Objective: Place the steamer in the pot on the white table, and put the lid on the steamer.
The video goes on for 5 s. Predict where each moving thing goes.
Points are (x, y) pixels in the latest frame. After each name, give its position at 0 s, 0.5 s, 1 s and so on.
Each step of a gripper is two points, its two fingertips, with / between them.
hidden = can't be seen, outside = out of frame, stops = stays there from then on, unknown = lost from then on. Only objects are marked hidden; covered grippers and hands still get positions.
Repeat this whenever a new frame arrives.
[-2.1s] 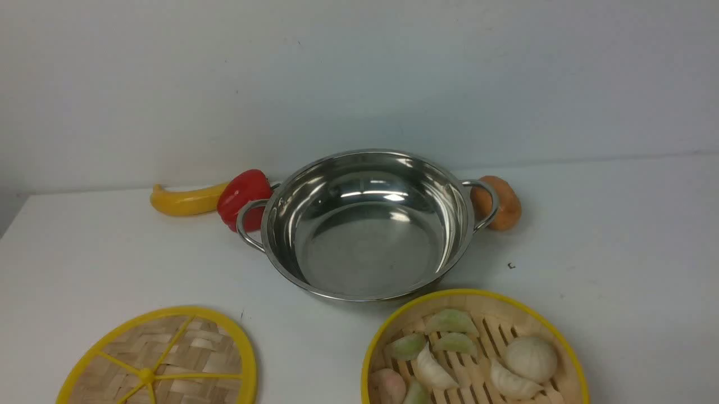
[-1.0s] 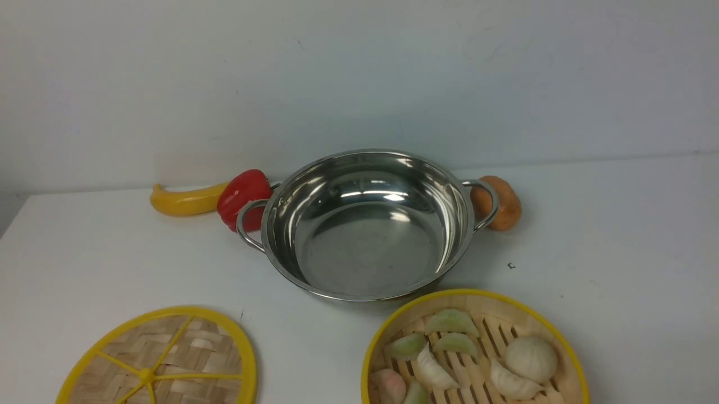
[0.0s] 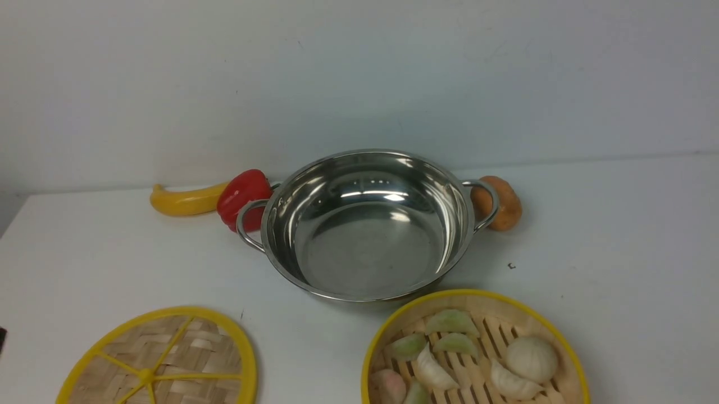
bamboo steamer with dumplings: (475, 379) (475, 379) (475, 379) (475, 379) (492, 392) (556, 392) (506, 221) (445, 218) (384, 215) (368, 219) (369, 224)
robot's left gripper: outside (59, 319)/(87, 314) (59, 351)/(89, 350) (65, 344)/(95, 343) (68, 340)/(98, 339) (68, 340)/(98, 339) (68, 343)/(98, 342) (76, 349)/(106, 347) stops
robot's right gripper: outside outside (608, 360)/(631, 360) (573, 375)/(597, 369) (580, 384)/(586, 383) (647, 381)/(653, 379) (592, 189)/(598, 187) (433, 142)/(438, 141) (436, 178)/(440, 176) (431, 194)/(436, 192) (423, 201)/(442, 192)

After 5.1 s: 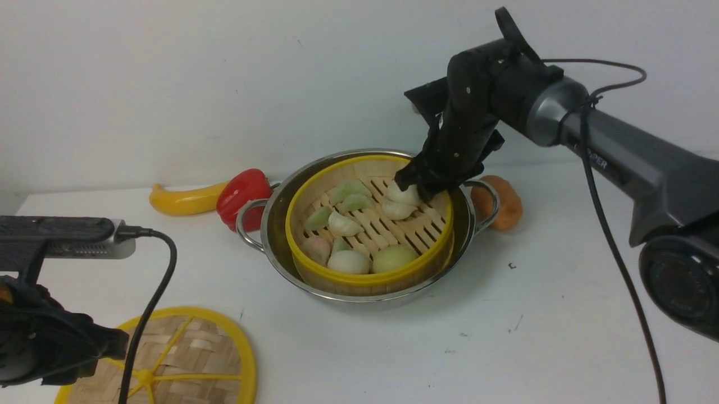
yellow-rimmed woven lid: (154, 383) (154, 383) (154, 383) (191, 327) (283, 189) (357, 186) (364, 203) (364, 210) stops
robot's left gripper: (82, 344)/(111, 342) (101, 316)/(130, 313) (147, 359)/(179, 355) (148, 327)/(161, 326) (284, 145)/(295, 146) (376, 148)/(386, 150) (374, 160)/(384, 162) (373, 166)/(383, 168) (374, 174)/(384, 176) stops
robot's right gripper: (421, 201)/(443, 191) (488, 39)/(525, 33) outside outside outside outside outside outside stops

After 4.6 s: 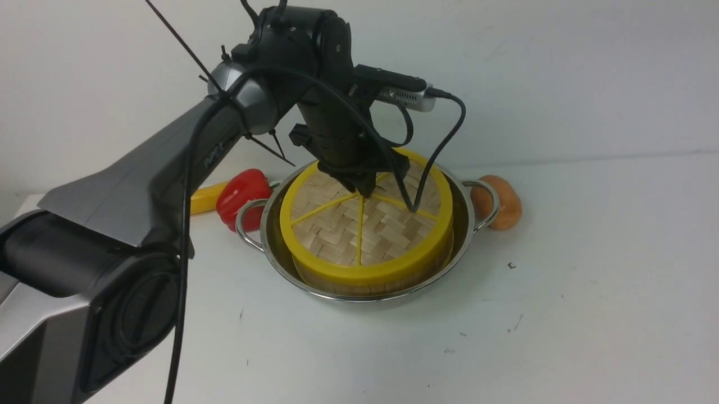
robot's left gripper: (375, 174)/(385, 176) (378, 168)/(388, 171) (379, 172)/(389, 174) (380, 172)/(390, 174) (380, 173)/(390, 176) (369, 170)/(402, 178) outside (73, 153)/(73, 153) (89, 345)/(91, 346) (58, 345)/(62, 346) outside

